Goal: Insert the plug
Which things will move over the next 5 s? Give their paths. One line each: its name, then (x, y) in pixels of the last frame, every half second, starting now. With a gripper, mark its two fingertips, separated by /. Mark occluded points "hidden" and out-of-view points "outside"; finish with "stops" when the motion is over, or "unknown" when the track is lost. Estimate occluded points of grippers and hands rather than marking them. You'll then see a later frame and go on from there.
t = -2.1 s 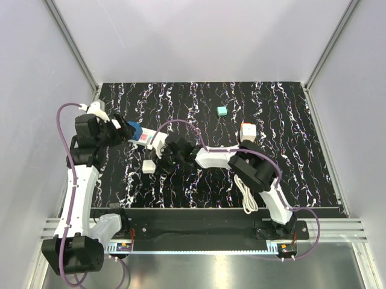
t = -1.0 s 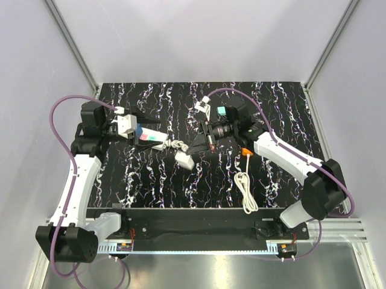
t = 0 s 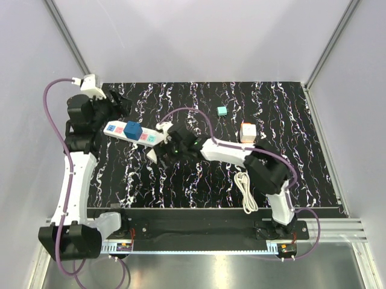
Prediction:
white cube plug adapter: (154, 156) hidden (161, 165) (176, 159) (181, 151) (178, 145) (176, 145) (176, 146) (169, 134) (153, 125) (134, 124)
robot's left gripper: (115, 103)/(131, 100) (115, 111)/(131, 106) (116, 110)/(132, 107) (151, 111)/(159, 125) (166, 124)/(166, 146) (172, 132)/(171, 152) (176, 139)/(174, 155) (178, 144)/(177, 151) (175, 137)/(175, 144) (128, 107)/(134, 109) (115, 117)/(121, 118)
robot's right gripper: (159, 165)/(172, 155) (152, 163)/(164, 151) (158, 162)/(165, 154) (176, 159)/(180, 154) (184, 155)/(183, 153) (179, 146)/(177, 148) (177, 145)/(175, 150) (178, 146)/(176, 152) (185, 126)/(182, 133) (204, 122)/(207, 126) (210, 143)/(218, 146)

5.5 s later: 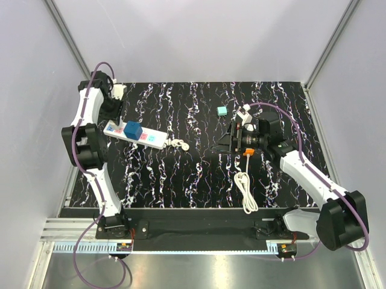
robot's left gripper: (112, 123)/(118, 124) (111, 124)/(116, 125) (113, 128)/(118, 129) (112, 127)/(117, 128) (113, 127)/(118, 129) (114, 129)/(119, 130) (111, 129)/(124, 132) (99, 110)/(119, 113) (138, 98)/(161, 104) (147, 120)/(168, 124) (155, 120)/(172, 122)
robot's right gripper: (211, 149)/(219, 151) (209, 150)/(217, 153) (209, 150)/(217, 153) (209, 150)/(217, 152) (209, 150)/(217, 152) (209, 150)/(217, 153) (209, 151)/(218, 153) (215, 138)/(229, 140) (219, 108)/(235, 109) (218, 113)/(230, 112) (221, 115)/(229, 113)

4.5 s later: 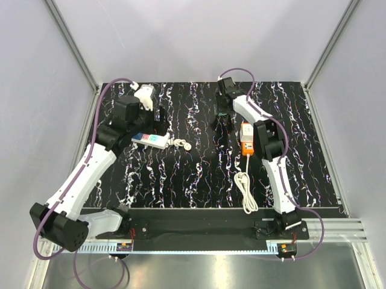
small teal plug: (222, 111) (217, 111) (200, 113) (183, 114) (180, 115) (178, 118) (167, 121) (153, 123) stops
robot's left gripper: (147, 120)/(168, 124) (155, 120)/(172, 122) (168, 119)/(176, 118) (174, 118)/(181, 118) (173, 116)/(180, 116) (176, 117)/(179, 117) (166, 117)/(169, 117) (149, 120)/(154, 120) (148, 120)/(154, 120) (155, 116)/(159, 112) (148, 121)/(150, 116)
robot's right gripper: (218, 113)/(230, 112) (221, 115)/(229, 113) (188, 115)/(196, 111) (178, 122)/(187, 118) (176, 121)/(185, 118) (174, 124)/(182, 121) (190, 143)/(206, 134) (217, 145)/(235, 140) (216, 146)/(235, 141) (221, 146)/(239, 141) (223, 147)/(240, 143)

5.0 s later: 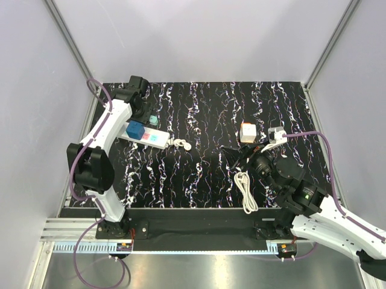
small teal plug: (153, 120) (155, 128) (155, 130) (154, 134) (154, 134) (154, 134) (153, 135) (153, 135) (153, 135) (153, 135) hidden
robot's left gripper: (148, 121)/(150, 116) (151, 130)/(152, 125) (150, 132)/(152, 127) (150, 135)/(151, 130) (150, 135)/(151, 130) (148, 135)/(150, 131) (149, 136)/(150, 132) (149, 137)/(151, 132) (146, 139)/(150, 131) (137, 131)/(148, 115) (161, 124)/(178, 124)

